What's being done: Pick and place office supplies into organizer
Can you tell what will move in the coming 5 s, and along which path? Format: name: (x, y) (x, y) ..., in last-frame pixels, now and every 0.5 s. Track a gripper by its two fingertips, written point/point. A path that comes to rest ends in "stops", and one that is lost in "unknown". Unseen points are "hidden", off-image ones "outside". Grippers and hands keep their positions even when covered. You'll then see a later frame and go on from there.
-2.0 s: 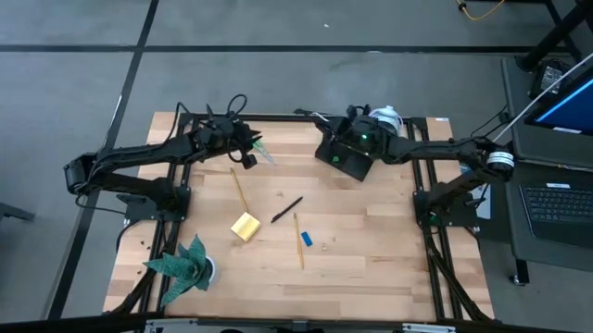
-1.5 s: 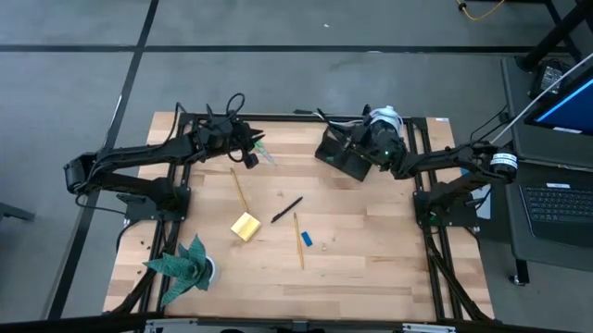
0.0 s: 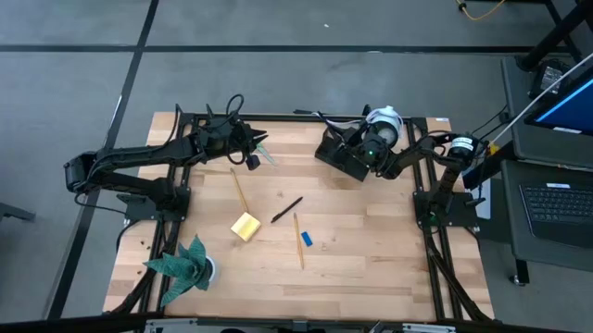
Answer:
black pen: (327, 123) (330, 128) (334, 134) stops
robot's left gripper: (267, 133)/(268, 135) (267, 133)/(268, 135) (267, 133)/(268, 135) (267, 133)/(268, 135) (266, 134)/(267, 136) (258, 137)/(260, 139) (250, 133)/(253, 135) (245, 133)/(249, 137) (239, 135)/(244, 139) stops
robot's right gripper: (329, 129)/(330, 127) (329, 130)/(331, 128) (328, 130)/(332, 126) (317, 126)/(320, 123) (315, 135)/(316, 134) (314, 148)/(314, 146) stops

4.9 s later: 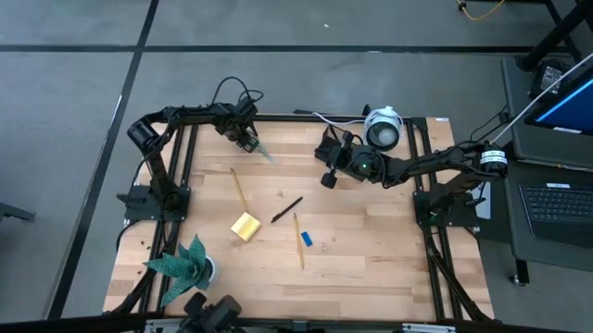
green-handled scissors: (260, 149) (260, 148) (261, 148) (264, 146) (264, 146) (264, 146) (264, 146) (263, 146) (264, 147) (265, 145) (268, 138)
robot's left gripper: (239, 138)/(243, 142) (240, 139)/(241, 141) (246, 137)/(246, 137) (253, 133)/(253, 133) (245, 136)/(248, 139) (246, 133)/(250, 136) (246, 136)/(250, 139) (241, 143)/(246, 145) (240, 145)/(243, 147) (242, 142)/(243, 142) (245, 125)/(245, 125)

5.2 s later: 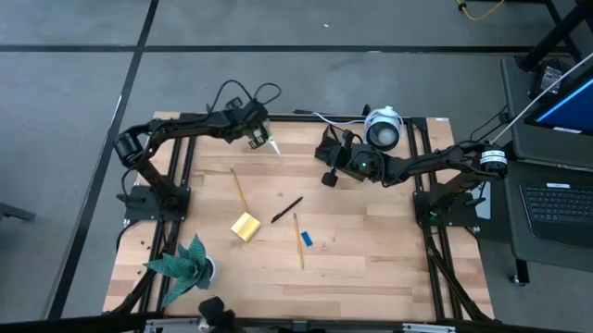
green-handled scissors: (269, 135) (289, 123) (301, 129) (309, 138) (312, 140) (313, 140) (314, 133) (319, 122) (332, 112) (339, 113) (345, 121)
robot's left gripper: (252, 120)/(253, 121) (275, 107)/(276, 108) (292, 112)/(292, 112) (302, 121)/(302, 121) (305, 124)/(305, 125) (305, 127)/(305, 128) (303, 122)/(304, 127) (292, 127)/(293, 132) (292, 136)/(292, 136) stops
robot's right gripper: (315, 150)/(316, 149) (310, 151)/(313, 145) (309, 146)/(313, 137) (312, 133)/(317, 124) (312, 135)/(315, 128) (314, 133)/(314, 131) (314, 131)/(315, 129) (319, 121)/(320, 119) (337, 110)/(339, 108) (341, 110)/(343, 108) (349, 119)/(351, 117)

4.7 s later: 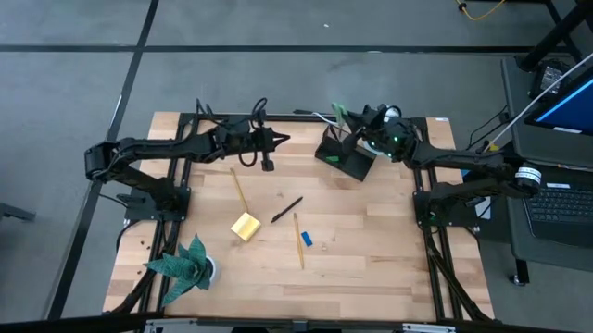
green-handled scissors: (340, 117) (348, 123) (344, 128) (340, 128) (335, 128) stops
robot's left gripper: (290, 137)/(290, 137) (290, 136)/(290, 136) (291, 134)/(291, 134) (291, 134)/(291, 135) (291, 134)/(291, 135) (291, 135)/(291, 135) (286, 150)/(286, 150) (276, 169)/(276, 169) (272, 194)/(272, 194) (265, 223)/(265, 223) (258, 242)/(258, 242)
robot's right gripper: (343, 114)/(344, 112) (351, 120)/(352, 119) (345, 125)/(346, 124) (343, 124)/(344, 123) (341, 126)/(346, 122) (340, 125)/(345, 121) (331, 135)/(332, 134) (329, 141)/(329, 141) (328, 145)/(328, 144) (323, 159)/(323, 158) (325, 170)/(325, 169)

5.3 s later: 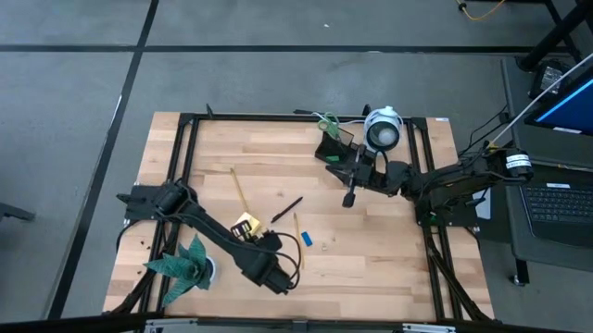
robot's left gripper: (253, 244)/(253, 244) (252, 240)/(256, 245) (252, 238)/(257, 245) (246, 236)/(252, 243) (246, 234)/(250, 241) (244, 231)/(248, 238) stops

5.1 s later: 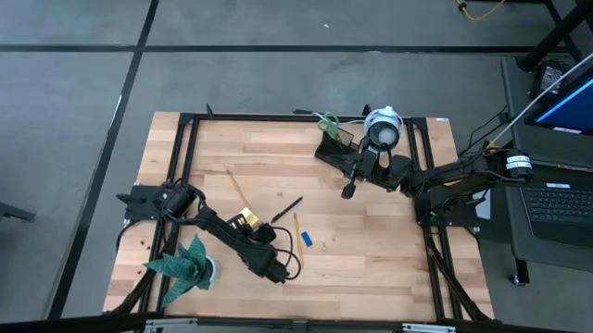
yellow sticky note pad: (246, 220) (247, 220) (247, 219) (248, 217) (259, 217) (273, 204) (283, 184) (288, 181) (296, 180) stops
robot's left gripper: (243, 230)/(247, 235) (243, 229)/(246, 235) (244, 230)/(244, 231) (241, 228)/(241, 228) (250, 228)/(250, 228) (263, 212)/(263, 212) (272, 191)/(273, 191) (279, 189)/(279, 189) (286, 187)/(286, 187) (290, 188)/(290, 188) (292, 189)/(292, 189)
robot's right gripper: (328, 157)/(329, 156) (328, 157)/(329, 156) (328, 157)/(329, 156) (328, 157)/(329, 156) (328, 157)/(329, 156) (324, 168)/(324, 167) (316, 195)/(316, 194) (316, 212)/(315, 208) (311, 207)/(310, 199) (310, 202)/(310, 194) (307, 198)/(307, 190)

